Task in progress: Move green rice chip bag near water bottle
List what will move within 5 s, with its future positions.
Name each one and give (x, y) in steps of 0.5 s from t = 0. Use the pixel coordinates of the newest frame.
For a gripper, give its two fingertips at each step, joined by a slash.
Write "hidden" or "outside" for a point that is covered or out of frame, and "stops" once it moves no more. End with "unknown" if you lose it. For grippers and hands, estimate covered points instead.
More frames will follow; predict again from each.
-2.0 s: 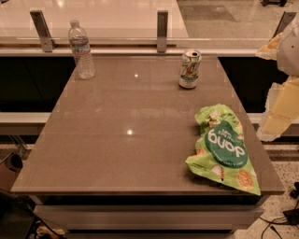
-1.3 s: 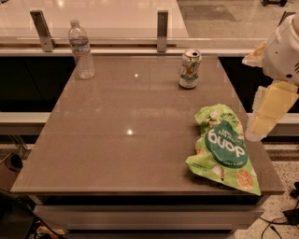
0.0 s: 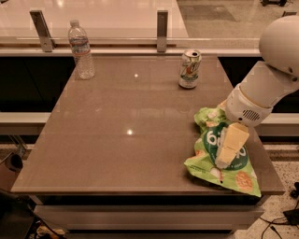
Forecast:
robot gripper: (221, 166)/(214, 112) (221, 166)/(215, 113) (220, 164)/(215, 116) (220, 163)/(215, 119) stops

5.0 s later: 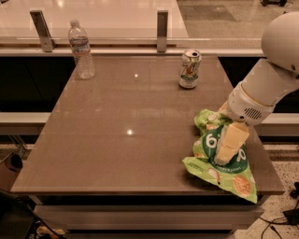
green rice chip bag: (222, 154) (217, 152) (216, 149) (217, 145) (218, 141) (204, 108) (191, 76) (167, 51) (149, 42) (142, 45) (135, 48)
robot gripper: (220, 163)/(215, 119) (215, 149)/(214, 120) (216, 137)/(214, 117) (218, 125)/(216, 112) (221, 113)/(217, 107) (207, 80)/(203, 75) (192, 46)/(189, 42) (170, 22)/(168, 19) (151, 14)/(149, 10) (144, 19)/(142, 16) (136, 23)/(134, 20)

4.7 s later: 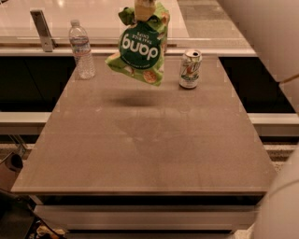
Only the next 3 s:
green rice chip bag: (140, 46) (132, 49) (128, 52) (126, 56) (124, 61) (126, 70) (128, 78)
robot gripper: (142, 21)/(140, 17) (133, 24)/(131, 21) (128, 29)/(127, 25) (126, 34)/(125, 30) (124, 38)/(123, 35) (123, 43)/(122, 34) (122, 48)/(121, 34)

